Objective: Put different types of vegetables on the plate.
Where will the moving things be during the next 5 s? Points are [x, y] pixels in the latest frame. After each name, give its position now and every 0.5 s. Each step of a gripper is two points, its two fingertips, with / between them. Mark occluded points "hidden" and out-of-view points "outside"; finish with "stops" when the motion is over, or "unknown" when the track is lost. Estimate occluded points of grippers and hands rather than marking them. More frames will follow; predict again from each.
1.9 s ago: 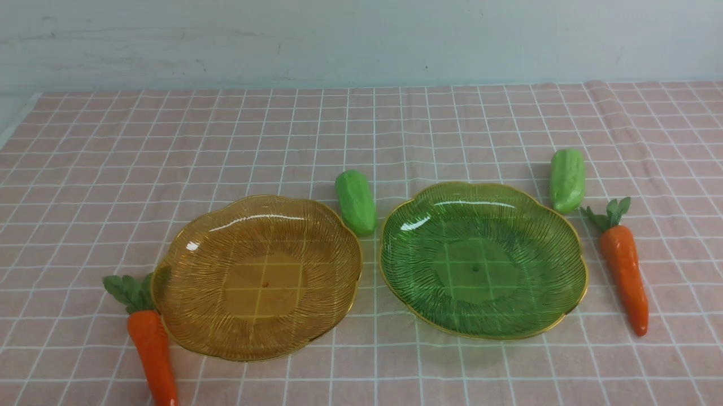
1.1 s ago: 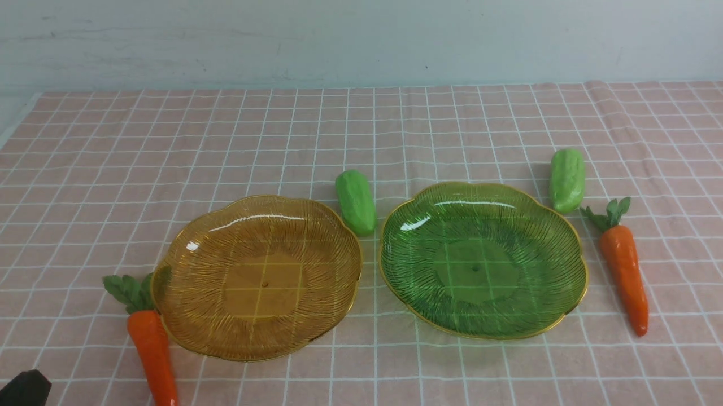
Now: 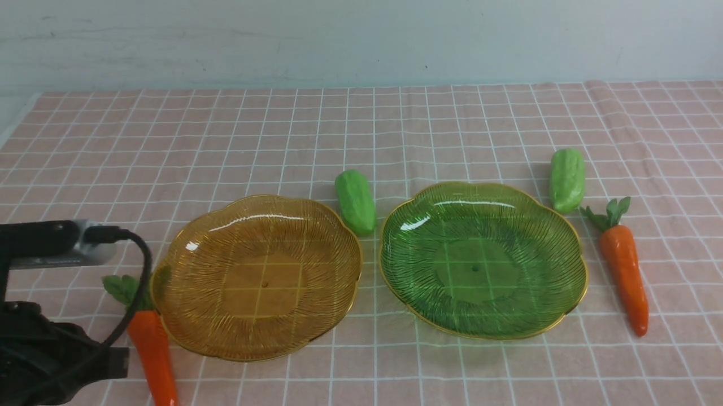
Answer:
orange carrot: [148, 337] [148, 337] [148, 337] [164, 310] [203, 243] [239, 226] [264, 271] stops
orange carrot: [622, 263] [622, 263] [622, 263] [622, 263] [622, 263] [624, 263] [620, 239] [568, 146] [418, 218] [297, 276] [296, 276]
robot's left gripper: [122, 366]/[122, 366] [133, 393]/[165, 393] [147, 398]/[166, 395] [107, 275]/[125, 276] [223, 271]/[249, 274] [218, 268]/[253, 271] [168, 243]/[168, 243] [152, 245]/[152, 245] [158, 247]/[158, 247] [237, 177]/[237, 177] [323, 159]/[344, 160]
robot's right gripper: outside outside outside outside [647, 254]/[685, 261] [615, 284]/[643, 288] [621, 195]/[643, 201] [378, 217]/[399, 220] [299, 263]/[329, 266] [407, 156]/[438, 156] [609, 62]/[636, 62]

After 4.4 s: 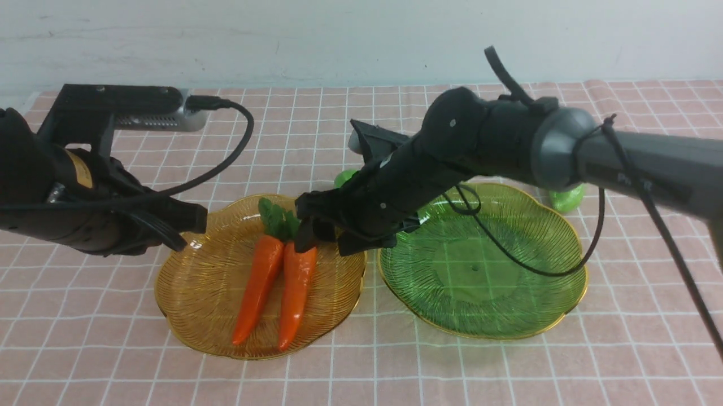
green cucumber: [356, 202] [356, 202] [356, 202] [356, 202] [407, 199] [459, 196] [454, 219] [450, 234] stops
green cucumber: [567, 179] [567, 179] [567, 179] [567, 179] [567, 179] [567, 179] [580, 157] [596, 137] [578, 172] [531, 250] [532, 271]
robot's left gripper: [213, 192]/[213, 192] [317, 157]/[331, 157] [334, 167]/[379, 167] [348, 202]/[387, 201] [375, 125]/[398, 122] [470, 179]/[496, 186] [463, 220]/[500, 231] [491, 128]/[491, 128] [322, 193]/[322, 193] [151, 292]/[151, 292] [93, 321]/[93, 321]
robot's right gripper: [369, 187]/[403, 187] [583, 68]/[611, 68] [619, 66]/[645, 66] [619, 66]/[645, 66] [638, 65]/[664, 64] [569, 135]/[610, 141] [540, 187]/[573, 196] [594, 97]/[628, 105] [532, 214]/[567, 217] [523, 222]/[565, 222] [685, 39]/[699, 38]

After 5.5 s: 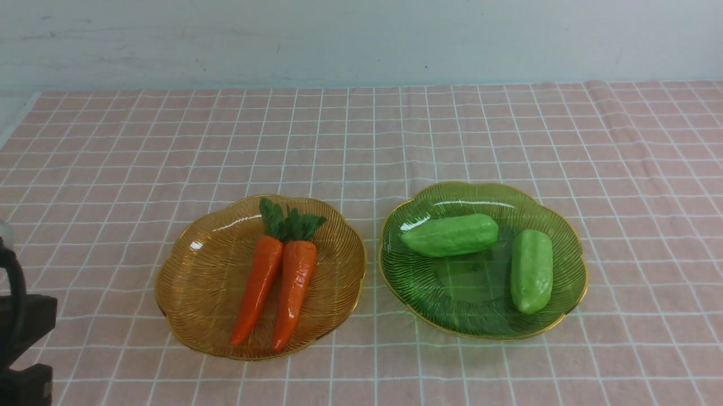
robot's left gripper: [52, 319]/[52, 319] [21, 312]/[21, 312] outside outside [44, 405]/[44, 405] outside stops

